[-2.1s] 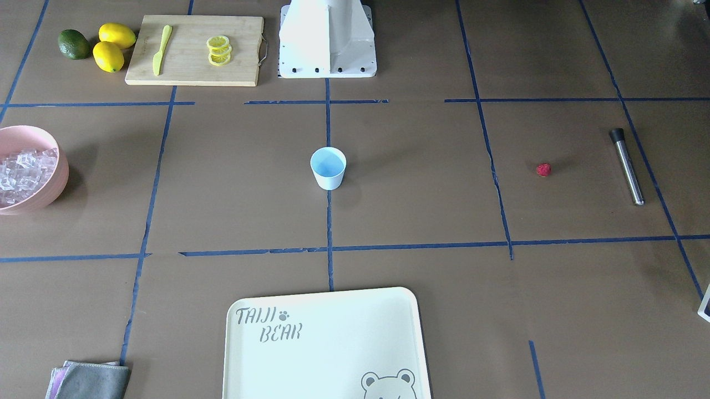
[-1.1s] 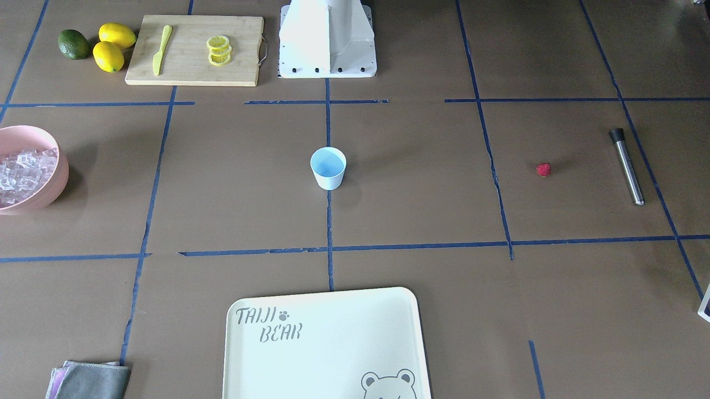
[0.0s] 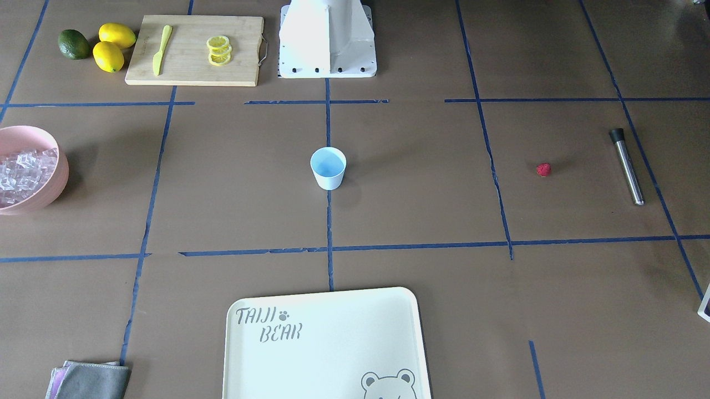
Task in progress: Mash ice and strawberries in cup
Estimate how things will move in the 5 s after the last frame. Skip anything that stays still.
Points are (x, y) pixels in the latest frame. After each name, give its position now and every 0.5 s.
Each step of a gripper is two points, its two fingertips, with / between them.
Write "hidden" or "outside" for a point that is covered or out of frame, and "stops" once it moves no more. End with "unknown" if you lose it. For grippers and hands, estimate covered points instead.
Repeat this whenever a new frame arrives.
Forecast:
clear ice cube: (25, 161) (25, 161) (25, 161) (25, 161) (25, 161) (25, 161) (25, 161) (25, 161) (25, 161) (25, 161) (24, 142)
robot's right gripper: outside (0, 134)/outside (21, 143)/outside (32, 150)/(3, 150) (40, 156)/(10, 156) (45, 162)/(15, 163) (44, 164)/(15, 165) (46, 163)/(17, 164) (48, 164)/(21, 165) (41, 164)/(30, 165) (25, 135)/(14, 135)

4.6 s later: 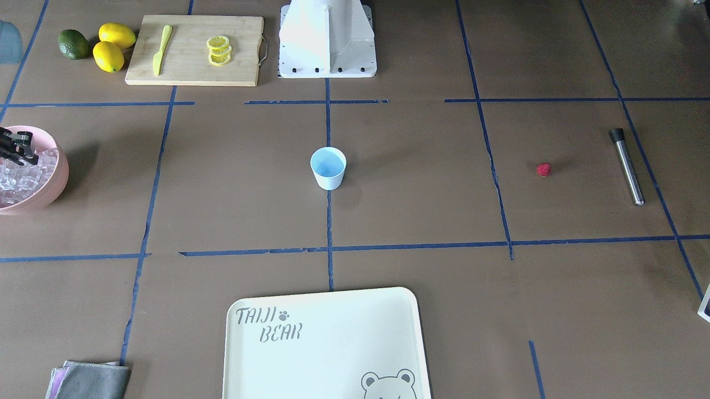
clear ice cube: (25, 161) (24, 139) (112, 141) hidden hidden hidden hidden hidden hidden hidden hidden
robot's right gripper: (39, 163)/(29, 164) (25, 131)/(14, 132) (103, 146)/(91, 147) (277, 159)/(266, 158) (344, 165)/(334, 164) (342, 168)/(332, 167) (337, 169)/(327, 168) (342, 170)/(319, 166) (343, 169)/(317, 165) (356, 167)/(314, 160) (335, 162)/(291, 157)

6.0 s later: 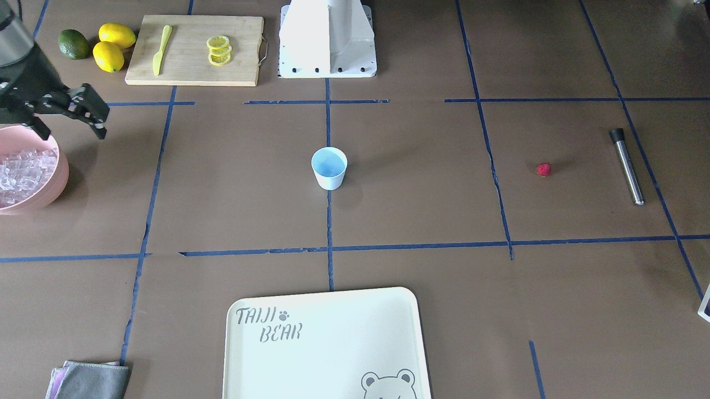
clear ice cube: (6, 171) (6, 171) (6, 171) (6, 171) (6, 171) (6, 171) (6, 171) hidden hidden (2, 142) hidden
robot's right gripper: (104, 140)/(53, 140) (20, 138)/outside (13, 160)/outside (24, 164)/outside (27, 166)/outside (26, 168)/outside (25, 172)/outside (21, 171)/outside (2, 165)/outside (7, 141)/outside (142, 139)/(130, 140)

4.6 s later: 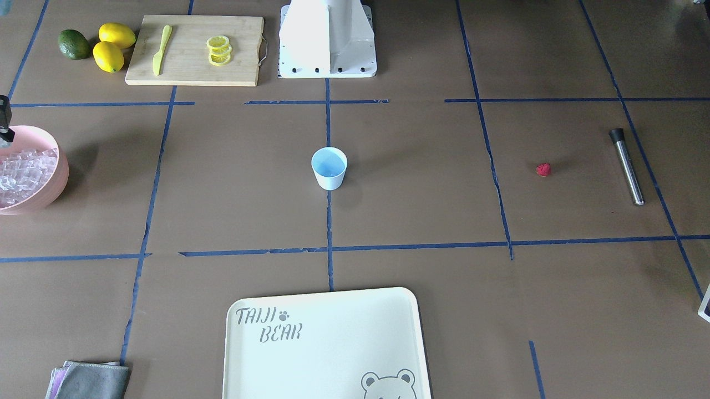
clear ice cube: (2, 142) hidden hidden hidden hidden hidden (331, 171) stops
robot's right gripper: (15, 140)/(2, 141) (169, 138)/(158, 138) (310, 152)/(300, 151) (337, 156)/(327, 154) (339, 156)/(326, 154) (345, 157)/(320, 152) (353, 157)/(312, 149) (301, 147)/(255, 141) (125, 121)/(72, 121) (2, 117)/outside outside

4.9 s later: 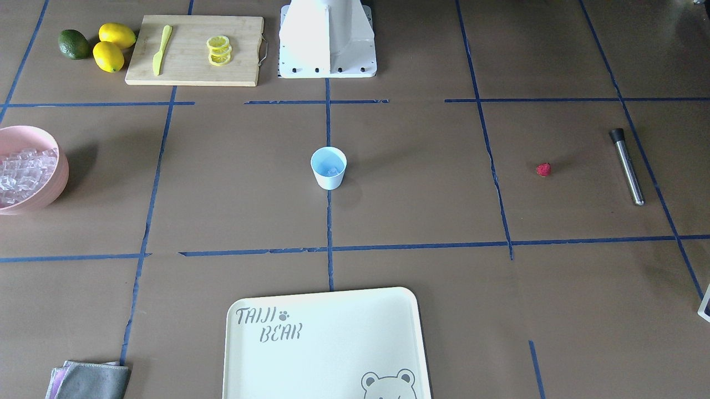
clear ice cube: (8, 183) (8, 183) (8, 183) (8, 183) (8, 183) (8, 183) (8, 183) hidden hidden (149, 145) (278, 146)
robot's right gripper: outside (15, 169)/outside (29, 176)/outside (31, 178)/outside (29, 180)/outside (29, 184)/outside (22, 185)/(9, 185) (10, 175)/outside (35, 160)/(23, 161) (162, 147)/(150, 147) (284, 150)/(273, 149)

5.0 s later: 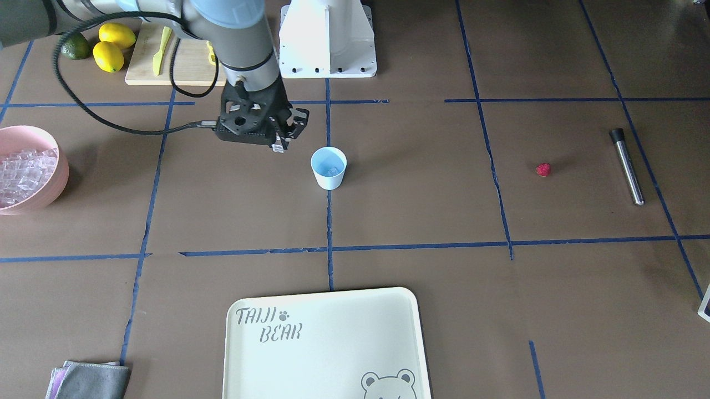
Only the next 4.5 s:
clear ice cube: (278, 146) hidden hidden hidden hidden hidden (327, 171) stops
robot's left gripper: outside outside outside outside outside outside outside (678, 135)/(636, 131) (605, 147)/(567, 147) (572, 163)/(538, 165)
robot's right gripper: (283, 149)/(272, 148) (326, 164)/(316, 162) (332, 163)/(322, 162) (338, 165)/(329, 163) (344, 165)/(323, 162) (352, 165)/(315, 159) (353, 166)/(311, 159) (283, 182)/(237, 178) (129, 191)/(75, 195) (5, 176)/outside

